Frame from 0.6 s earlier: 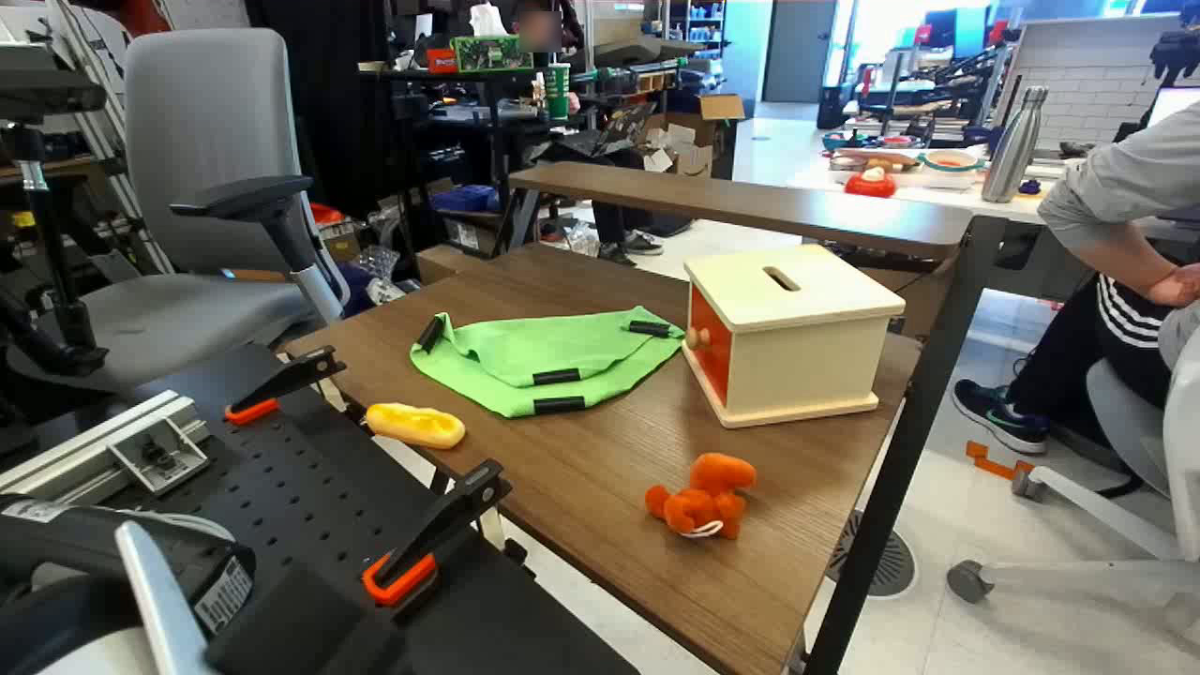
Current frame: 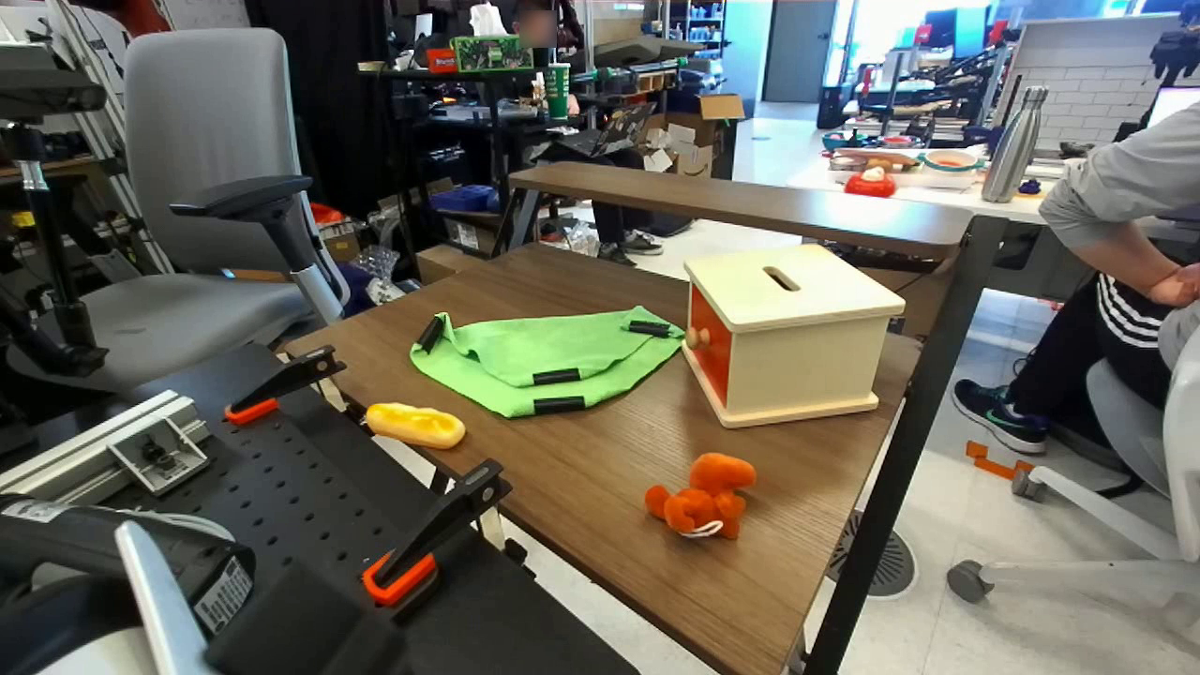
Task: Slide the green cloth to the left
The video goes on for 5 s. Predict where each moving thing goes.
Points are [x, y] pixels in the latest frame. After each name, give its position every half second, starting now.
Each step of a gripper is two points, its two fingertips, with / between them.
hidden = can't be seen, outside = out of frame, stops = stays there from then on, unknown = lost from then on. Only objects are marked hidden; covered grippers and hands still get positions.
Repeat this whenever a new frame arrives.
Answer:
green cloth: [546, 360] [546, 360] [546, 360] [546, 360] [546, 360] [546, 360] [543, 351] [538, 335] [533, 311] [534, 295] [539, 288]
gripper: outside outside/[417, 20] [566, 189]/[499, 182] [601, 286]/[537, 271] [597, 347]/[530, 330] [599, 376]/[530, 360] [604, 378]/[536, 364] [596, 356]/[531, 346] [585, 332]/[525, 325] [582, 318]/[526, 313] [584, 312]/[530, 307]

